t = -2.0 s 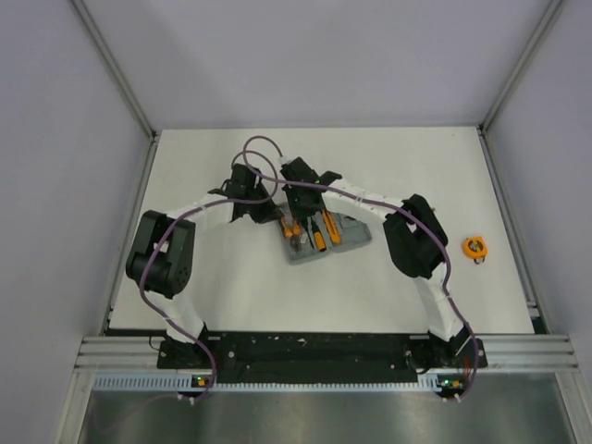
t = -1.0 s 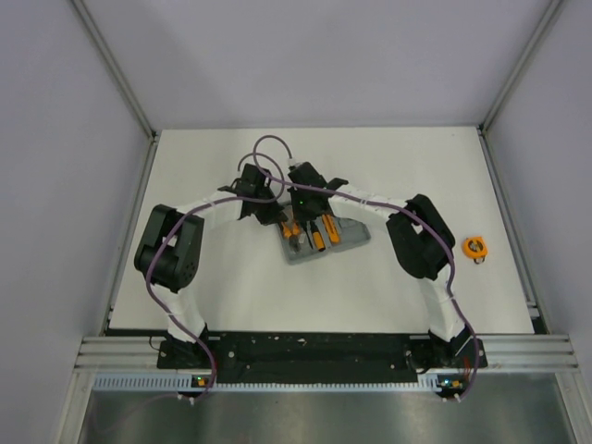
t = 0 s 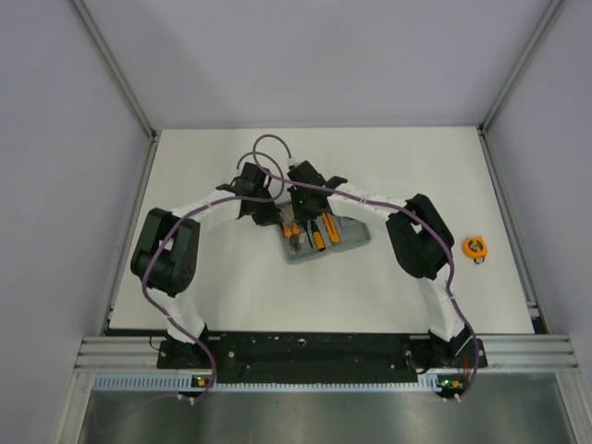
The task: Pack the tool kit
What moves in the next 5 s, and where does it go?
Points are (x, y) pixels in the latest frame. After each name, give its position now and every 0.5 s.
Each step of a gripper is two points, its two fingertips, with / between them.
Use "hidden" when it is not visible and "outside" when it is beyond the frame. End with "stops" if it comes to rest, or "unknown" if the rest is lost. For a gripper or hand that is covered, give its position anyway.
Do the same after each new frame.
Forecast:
thin clear tester screwdriver: hidden hidden hidden hidden (429, 228) (429, 228) (429, 228) (427, 228) (412, 221) (380, 208) (343, 203)
robot's left gripper: (280, 221)/(282, 220) (281, 221)/(281, 221) (282, 222)/(286, 220) (273, 212)/(283, 208) (245, 201)/(264, 192) (240, 203)/(264, 193) (243, 205)/(266, 196) (242, 207)/(265, 197) (244, 209)/(266, 199) stops
robot's right gripper: (296, 221)/(297, 220) (296, 221)/(296, 221) (299, 221)/(299, 221) (319, 201)/(323, 201) (389, 200)/(416, 204) (432, 226)/(451, 235) (428, 209)/(437, 213) (426, 214)/(432, 216) (426, 217)/(429, 218) (381, 191)/(383, 191) (336, 184)/(337, 184)

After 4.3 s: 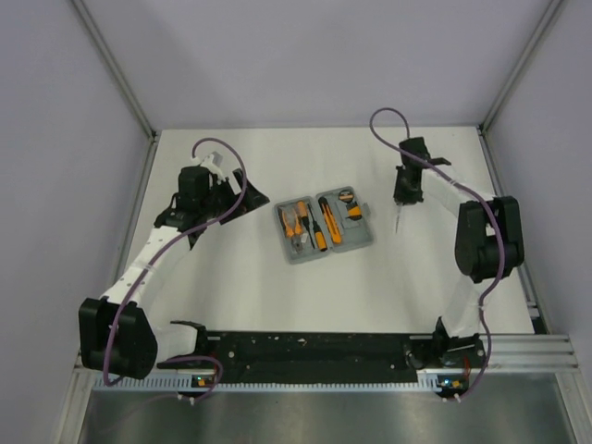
thin clear tester screwdriver: (399, 214) (344, 198) (340, 213) stops
robot's right gripper: (400, 203)/(401, 203) (340, 181)/(341, 181) (327, 195)/(328, 195) (332, 196)/(333, 196) (331, 201)/(332, 201) (331, 204)/(333, 203) (331, 201)/(338, 199) (334, 203)/(335, 203) (335, 196)/(338, 195) (336, 204)/(337, 204) (337, 210)/(337, 210)

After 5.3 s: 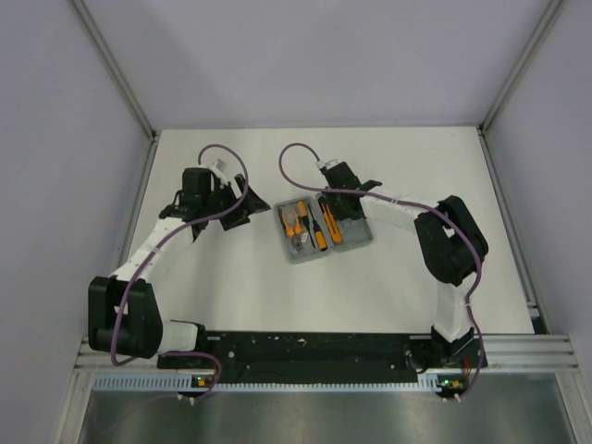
orange tape measure: hidden (475, 248) (475, 248) (475, 248) (475, 248) (474, 247) (473, 244) (438, 226) (388, 203) (351, 209) (352, 225)
robot's left gripper: (250, 219)/(268, 206) (249, 219)/(268, 206) (249, 219)/(268, 206) (250, 222)/(270, 209) (254, 226)/(273, 213) (254, 231)/(273, 218) (255, 231)/(273, 217) (254, 230)/(273, 216) (253, 235)/(272, 221) stops
robot's right gripper: (338, 214)/(338, 214) (337, 214)/(337, 214) (335, 206)/(336, 206) (371, 197)/(385, 199) (456, 231)/(482, 251) (471, 237)/(488, 264) (468, 236)/(480, 261) (451, 221)/(462, 234) (376, 194)/(391, 198) (339, 207)/(354, 205) (344, 228)/(359, 225)

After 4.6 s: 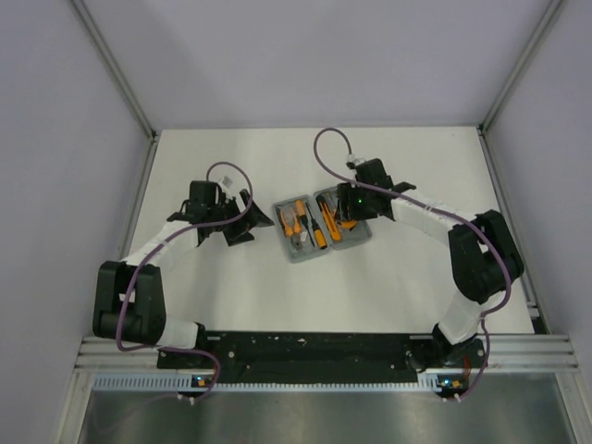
orange tape measure: (347, 217) (354, 228) (358, 228) (359, 228) (359, 228) (356, 226) (354, 222) stops
robot's left gripper: (254, 236)/(272, 222) (254, 237)/(272, 223) (254, 238)/(272, 225) (256, 239)/(273, 225) (256, 238)/(274, 224) (261, 242)/(277, 228) (264, 245)/(281, 231) (266, 247)/(282, 233) (267, 237)/(285, 224) (270, 231)/(288, 220) (270, 229)/(286, 220)
robot's right gripper: (338, 217)/(353, 215) (346, 228)/(361, 225) (349, 228)/(366, 225) (349, 227)/(371, 222) (352, 227)/(369, 223) (351, 221)/(360, 218) (350, 217)/(358, 215) (350, 215)/(357, 214) (348, 220)/(365, 216) (347, 223)/(365, 217) (345, 216)/(362, 209)

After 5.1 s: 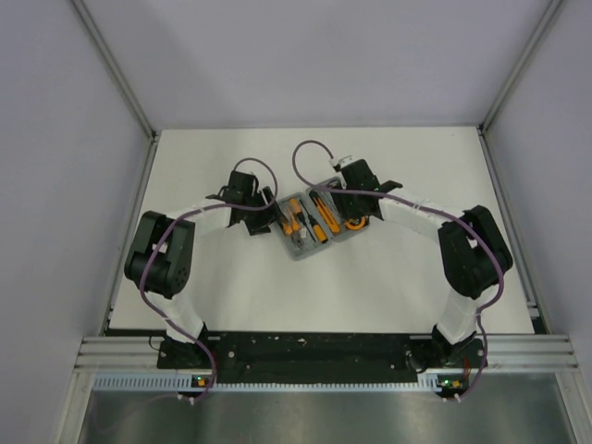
grey tool case: (319, 218) (319, 218) (320, 217) (320, 216) (320, 216) (320, 216) (319, 216) (316, 218) (308, 220) (306, 221) (302, 222)
thin clear tester screwdriver: (331, 205) (331, 205) (331, 204) (331, 203) (331, 203) (331, 203) (330, 203) (328, 205) (321, 211) (320, 212) hidden
orange tape measure: (355, 220) (355, 219) (355, 218) (355, 216) (355, 216) (355, 216) (354, 216) (350, 220) (340, 229) (339, 230) (336, 231)
robot's left gripper: (270, 229)/(286, 220) (271, 229)/(286, 220) (272, 228)/(287, 219) (273, 228)/(288, 219) (276, 226)/(290, 218) (275, 227)/(291, 218) (268, 222)/(285, 213) (251, 234)/(267, 224) (253, 234)/(268, 224) (247, 233)/(263, 224) (223, 218)/(240, 205)
robot's right gripper: (343, 215)/(360, 208) (346, 218)/(357, 213) (346, 217)/(355, 213) (346, 217)/(353, 213) (346, 222)/(351, 219) (348, 224)/(354, 221) (370, 200)/(384, 200) (373, 211)/(382, 213) (354, 224)/(363, 224) (363, 210)/(374, 211) (299, 236)/(313, 225)

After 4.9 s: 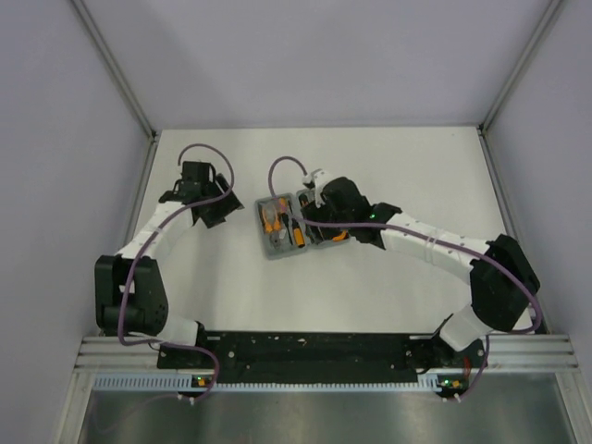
thin clear tester screwdriver: hidden hidden (315, 212) (316, 217) hidden hidden hidden (306, 221) (303, 223) (302, 224) hidden
orange tape measure: (336, 231) hidden hidden hidden hidden hidden hidden (321, 243) (317, 244) (314, 245) hidden
robot's left gripper: (225, 219)/(242, 207) (215, 222)/(230, 207) (221, 223)/(234, 208) (238, 231)/(250, 216) (261, 228)/(271, 216) (270, 229)/(275, 224) (268, 224)/(273, 220) (264, 219)/(270, 215) (262, 218)/(269, 215) (270, 214)/(281, 209) (285, 217)/(300, 209)
robot's right gripper: (307, 231)/(322, 222) (268, 255)/(276, 244) (263, 262)/(268, 254) (264, 258)/(264, 257) (264, 257)/(265, 256) (262, 254)/(263, 253) (270, 243)/(282, 233) (338, 231)/(350, 230) (334, 237)/(344, 236) (329, 238)/(338, 238) (325, 238)/(334, 238)

